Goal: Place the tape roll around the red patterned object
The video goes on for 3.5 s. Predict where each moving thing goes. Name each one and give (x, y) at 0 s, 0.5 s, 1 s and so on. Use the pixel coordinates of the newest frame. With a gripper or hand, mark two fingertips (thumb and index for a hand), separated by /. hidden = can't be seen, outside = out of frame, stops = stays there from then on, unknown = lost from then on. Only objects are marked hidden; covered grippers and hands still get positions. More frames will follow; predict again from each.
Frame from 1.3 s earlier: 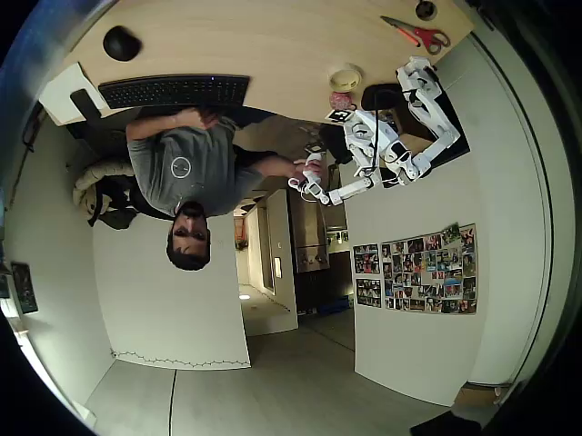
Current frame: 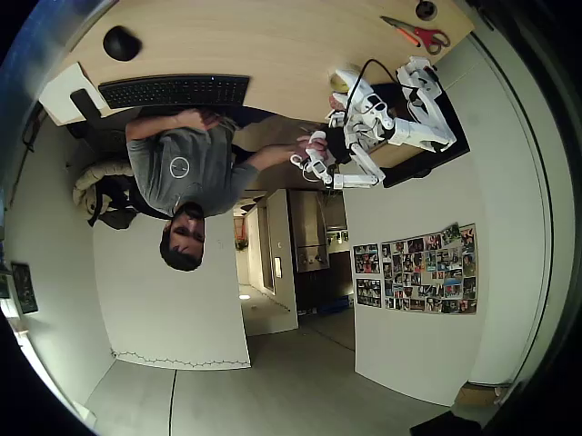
beige tape roll: (346, 78) (346, 78) (345, 77) (342, 77) (338, 79) (343, 117) (342, 121) (339, 104)
white robot gripper: (336, 71)/(333, 94) (343, 67)/(341, 87) (353, 61)/(350, 77) (349, 62)/(347, 71) (347, 65)/(345, 74) (352, 99)/(349, 107) (349, 106)/(346, 113) (347, 97)/(342, 109)
hand on the right: (296, 158)/(306, 151) (300, 151)/(312, 145) (306, 146)/(319, 141) (306, 148)/(318, 143) (306, 158)/(318, 154) (312, 178)/(323, 172) (312, 175)/(322, 170) (307, 171)/(321, 164)

